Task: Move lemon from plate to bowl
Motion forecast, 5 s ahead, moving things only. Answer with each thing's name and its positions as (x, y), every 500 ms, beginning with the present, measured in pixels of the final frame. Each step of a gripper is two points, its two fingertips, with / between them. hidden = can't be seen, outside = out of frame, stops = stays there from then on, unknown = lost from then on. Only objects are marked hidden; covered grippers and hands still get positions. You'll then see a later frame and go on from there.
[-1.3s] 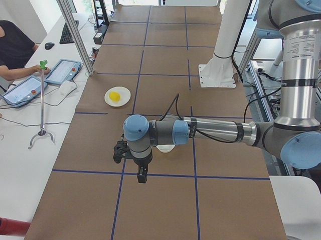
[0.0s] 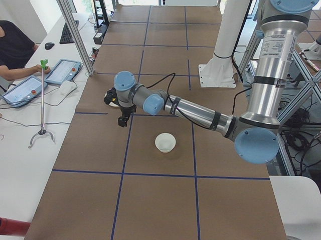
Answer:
yellow lemon: hidden (115, 97) (115, 97) (115, 97) (115, 97) (115, 97) (115, 96) (114, 94) (120, 99) (136, 114) (155, 135)
black robot gripper: (122, 127)/(124, 124) (121, 111)/(123, 108) (118, 106)/(120, 103) (114, 103)/(116, 100) (110, 100)/(112, 97) (111, 101)/(113, 97) (111, 101)/(113, 96) (111, 99)/(113, 95) (118, 105)/(120, 99) (134, 121)/(136, 115) (157, 144)/(158, 137)

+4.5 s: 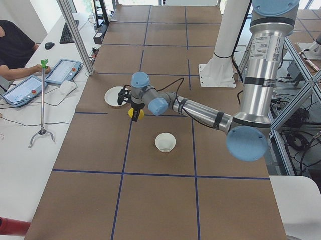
yellow lemon: (136, 114) (155, 136) (161, 139) (164, 139) (165, 140) (166, 142) (166, 142) (166, 142) (166, 142) hidden hidden
black robot gripper: (135, 121)/(136, 115) (157, 145)/(159, 138) (162, 148)/(164, 140) (165, 148)/(166, 140) (164, 149)/(165, 141) (162, 149)/(164, 141) (159, 145)/(161, 139) (153, 157)/(156, 151) (148, 169)/(150, 163) (148, 179)/(150, 173) (152, 189)/(154, 182)

